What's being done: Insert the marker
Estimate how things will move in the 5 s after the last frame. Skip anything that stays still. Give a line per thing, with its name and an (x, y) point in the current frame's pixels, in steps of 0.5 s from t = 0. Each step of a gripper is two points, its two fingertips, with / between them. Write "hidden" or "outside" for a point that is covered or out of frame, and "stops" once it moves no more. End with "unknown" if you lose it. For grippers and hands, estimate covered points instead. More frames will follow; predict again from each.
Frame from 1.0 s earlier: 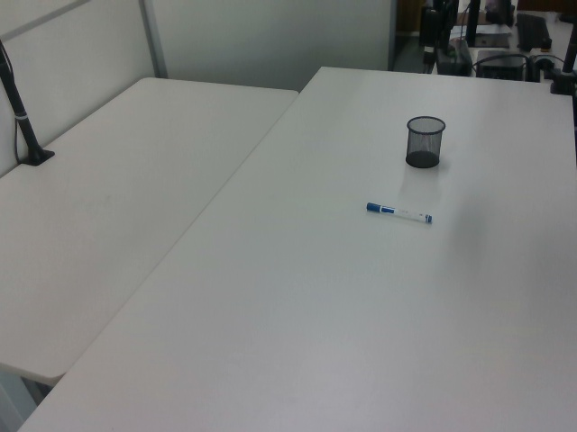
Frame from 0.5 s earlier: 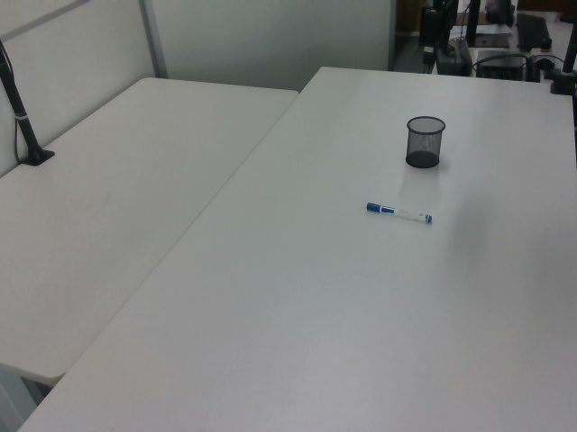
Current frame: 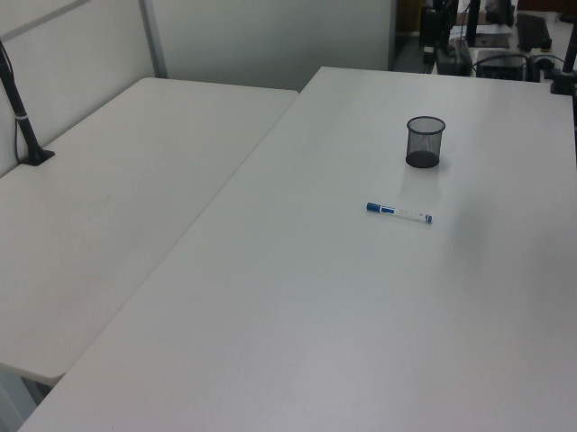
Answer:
blue and white marker: (399, 212) (399, 212) (399, 212) (399, 212) (399, 212) (399, 212) (398, 211) (396, 189) (405, 129) (420, 100) (421, 106)
gripper: (442, 50)/(429, 64) (437, 65)/(433, 81) (420, 96)/(417, 115) (393, 154)/(384, 171) (385, 187)/(376, 202) (384, 198)/(376, 212) (382, 208)/(378, 215) (375, 194)/(372, 197) (389, 121)/(387, 124) (407, 84)/(404, 87) (414, 85)/(411, 88)

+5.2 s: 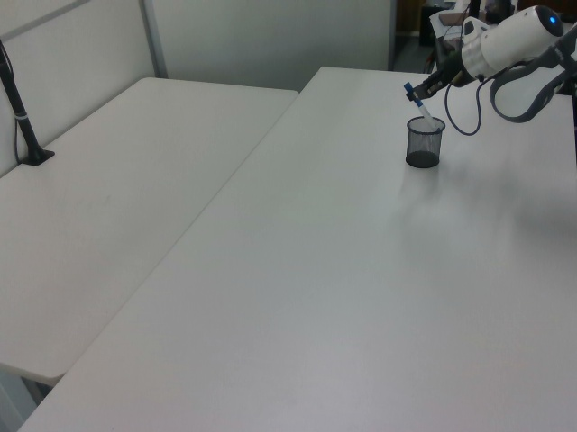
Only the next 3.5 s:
blue and white marker: (422, 109) (420, 114) (422, 132) stops
gripper: (413, 94)/(409, 97) (410, 100)/(407, 103) (413, 105)/(406, 112) (418, 94)/(404, 106) (422, 73)/(403, 87) (430, 53)/(408, 66) (444, 51)/(422, 65) (434, 62)/(416, 78)

